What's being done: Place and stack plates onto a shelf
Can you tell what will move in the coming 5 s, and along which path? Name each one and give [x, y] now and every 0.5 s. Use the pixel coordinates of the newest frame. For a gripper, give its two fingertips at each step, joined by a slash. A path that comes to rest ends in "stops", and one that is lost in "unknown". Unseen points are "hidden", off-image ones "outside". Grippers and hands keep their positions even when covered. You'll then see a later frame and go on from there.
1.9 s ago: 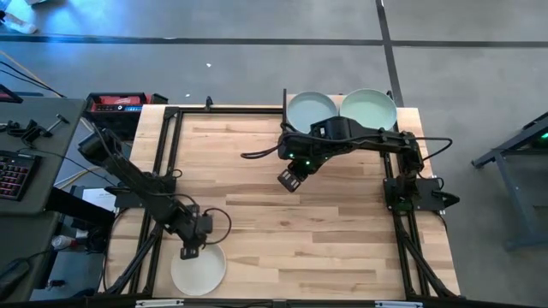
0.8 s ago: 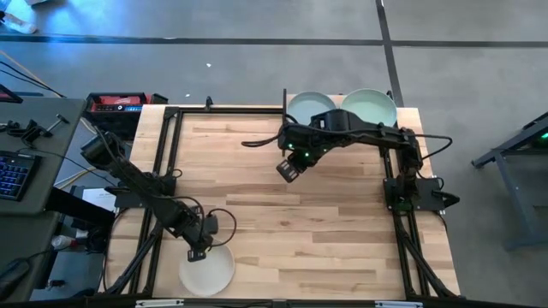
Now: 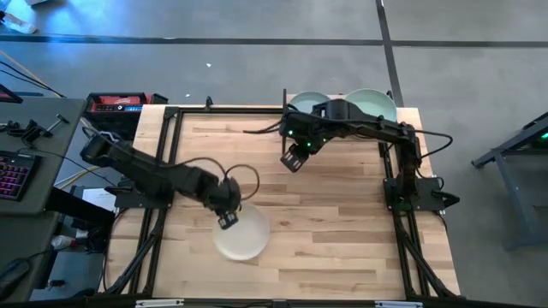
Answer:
white plate: [241, 233] [259, 188] [273, 148] [278, 134] [281, 130] [283, 131] [291, 129] [305, 110] [313, 102] [313, 107] [313, 110]
robot's left gripper: [228, 208]/[228, 208] [241, 170]/[241, 170] [250, 134]/[250, 134] [256, 118]/[256, 118] [256, 118]/[256, 118] [258, 118]/[260, 119] [260, 116]/[264, 119] stops
robot's right gripper: [295, 155]/[300, 150] [297, 147]/[301, 143] [293, 131]/[296, 126] [296, 120]/[299, 115] [297, 116]/[297, 116] [297, 117]/[297, 117] [307, 115]/[307, 115] [319, 102]/[319, 102] [332, 87]/[332, 87] [332, 95]/[332, 95] [332, 98]/[333, 98]

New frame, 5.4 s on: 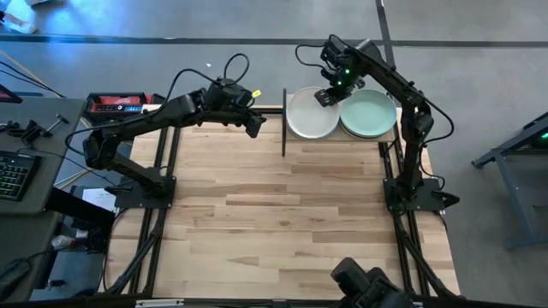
robot's left gripper: [261, 115]/[265, 119] [261, 115]/[265, 119] [261, 115]/[265, 119] [261, 115]/[265, 119] [261, 115]/[265, 118] [261, 114]/[265, 117] [259, 111]/[263, 114] [256, 107]/[261, 110] [257, 106]/[261, 110] [253, 104]/[257, 108] [254, 118]/[257, 123]
robot's right gripper: [331, 105]/[332, 104] [330, 105]/[332, 103] [330, 104]/[333, 102] [331, 103]/[334, 101] [322, 115]/[325, 113] [308, 140]/[311, 137] [308, 149]/[311, 146] [309, 144]/[312, 141] [308, 140]/[311, 137] [299, 129]/[302, 126] [300, 125]/[302, 120]

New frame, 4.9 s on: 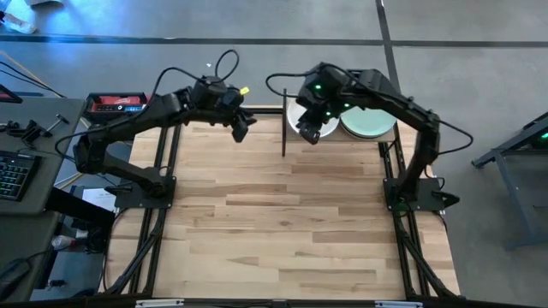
robot's left gripper: [253, 115]/[256, 120] [250, 130]/[252, 136] [236, 143]/[237, 150] [229, 161]/[229, 168] [223, 169]/[222, 175] stops
robot's right gripper: [297, 126]/[299, 122] [306, 131]/[307, 127] [320, 140]/[321, 136] [331, 154]/[330, 151] [329, 163]/[329, 160] [328, 167]/[328, 165] [330, 171]/[330, 168] [336, 172]/[336, 170] [336, 175]/[336, 172] stops

